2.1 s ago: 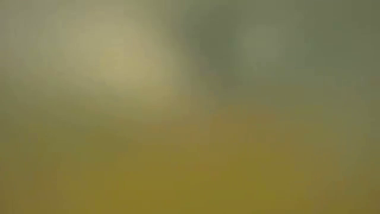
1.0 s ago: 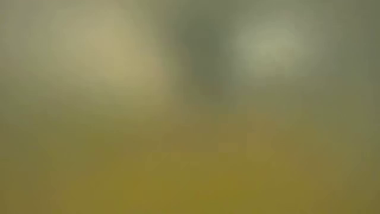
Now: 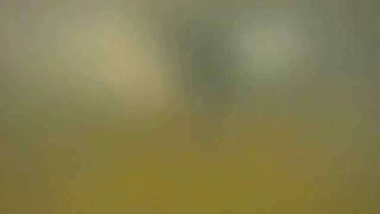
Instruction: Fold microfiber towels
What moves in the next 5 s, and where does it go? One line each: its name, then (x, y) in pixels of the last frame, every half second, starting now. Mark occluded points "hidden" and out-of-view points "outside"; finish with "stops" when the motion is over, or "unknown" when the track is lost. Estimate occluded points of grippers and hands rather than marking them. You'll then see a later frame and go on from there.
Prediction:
orange microfiber towel: (232, 134) (232, 134) (232, 134) (224, 119) (213, 92) (206, 74) (200, 71) (204, 76) (214, 84) (226, 112) (238, 112)

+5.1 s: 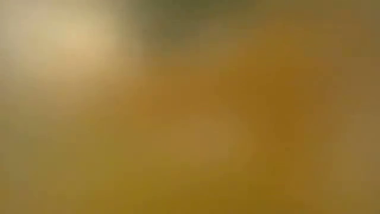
orange microfiber towel: (240, 110) (243, 128) (229, 152) (223, 160) stops

